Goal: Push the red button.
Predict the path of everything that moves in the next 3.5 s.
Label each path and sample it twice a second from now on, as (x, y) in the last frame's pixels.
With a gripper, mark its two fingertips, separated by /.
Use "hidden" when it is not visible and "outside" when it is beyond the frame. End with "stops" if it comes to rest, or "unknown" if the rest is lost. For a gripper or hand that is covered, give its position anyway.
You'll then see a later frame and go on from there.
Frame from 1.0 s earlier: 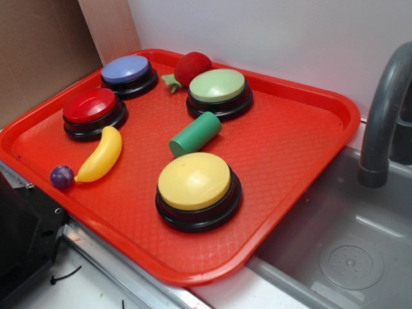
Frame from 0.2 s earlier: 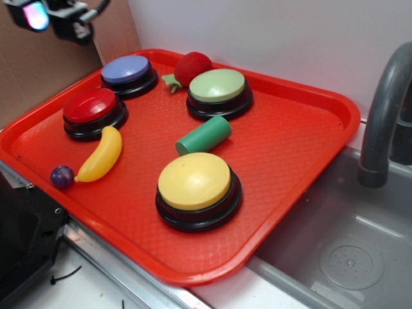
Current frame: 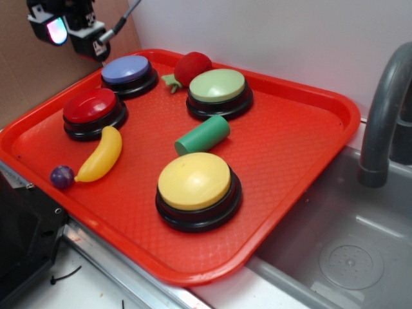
robot's right gripper: (63, 46)/(98, 58) (59, 78)/(88, 94) (77, 93)/(104, 108) (86, 95)/(112, 111) (72, 82)/(99, 99) (59, 58)/(88, 77) (52, 41)/(81, 59) (47, 21)/(77, 37)

